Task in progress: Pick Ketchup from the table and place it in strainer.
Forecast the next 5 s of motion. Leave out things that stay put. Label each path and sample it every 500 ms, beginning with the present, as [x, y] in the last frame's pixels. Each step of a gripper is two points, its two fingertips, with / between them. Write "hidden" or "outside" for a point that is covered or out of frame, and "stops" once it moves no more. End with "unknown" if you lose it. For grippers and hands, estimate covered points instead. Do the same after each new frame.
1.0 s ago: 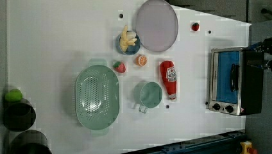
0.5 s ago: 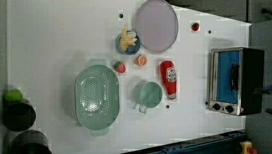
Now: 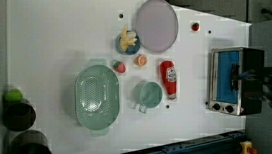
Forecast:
red ketchup bottle: [169, 79] [169, 79] [169, 79] [169, 79] [170, 78] [171, 78] [188, 79] [228, 69] [191, 79] [145, 95] [114, 97]
black robot gripper: [232, 78]/[246, 97] [197, 79]/[211, 84] [187, 77]/[197, 77] [171, 81]/[181, 80] [161, 83]/[170, 83] [162, 82]/[170, 82] [179, 84]/[187, 83] [214, 72]/[224, 73] [178, 83]/[186, 85] [132, 100]/[141, 101] [102, 101]/[111, 103]

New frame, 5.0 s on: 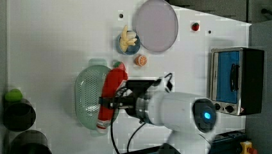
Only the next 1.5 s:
red ketchup bottle: [112, 97] [97, 96] stops
black robot gripper: [99, 101]/[108, 103] [96, 99]/[107, 99] [120, 89]/[131, 91] [164, 69]/[174, 72]

